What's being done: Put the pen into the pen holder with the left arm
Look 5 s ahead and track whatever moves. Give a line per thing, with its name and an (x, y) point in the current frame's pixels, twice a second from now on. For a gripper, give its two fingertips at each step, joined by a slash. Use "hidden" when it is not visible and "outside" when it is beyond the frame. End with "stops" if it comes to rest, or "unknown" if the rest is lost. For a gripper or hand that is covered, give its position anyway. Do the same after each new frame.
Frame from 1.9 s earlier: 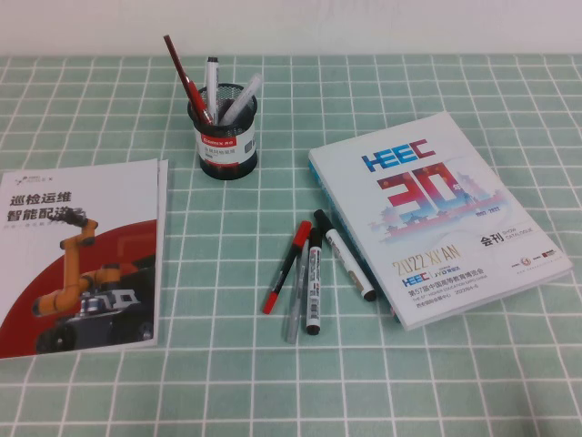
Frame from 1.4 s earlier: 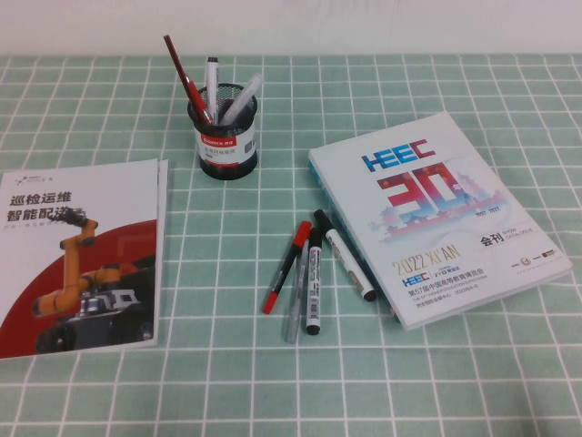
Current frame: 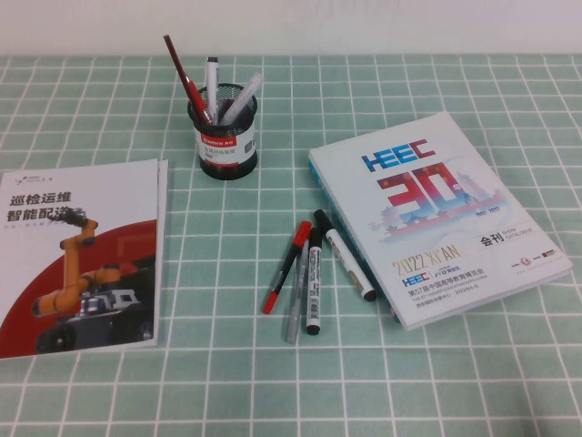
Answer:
red and black pen: (287, 267) (287, 267) (287, 267) (287, 267) (287, 267) (287, 267) (287, 267) (287, 255) (287, 244) (272, 113) (215, 46)
robot's left gripper: outside outside (97, 267)/(97, 267) (253, 237)/(253, 237) (291, 247)/(291, 247) (288, 253)/(307, 261) (287, 260)/(306, 269) (288, 263)/(302, 272) (292, 263)/(297, 265) (302, 109)/(307, 112) (215, 35)/(221, 36)

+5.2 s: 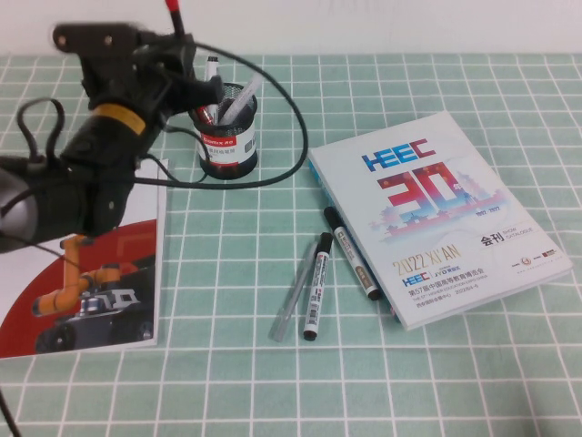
red and black pen: (182, 44) (191, 54) (200, 65) (211, 117) stops
robot's left gripper: (195, 42)/(200, 42) (216, 66)/(221, 67) (220, 82)/(225, 82) (209, 74)/(232, 74) outside/(181, 0) (69, 25)/(70, 25) (19, 256)/(19, 257) outside outside outside outside

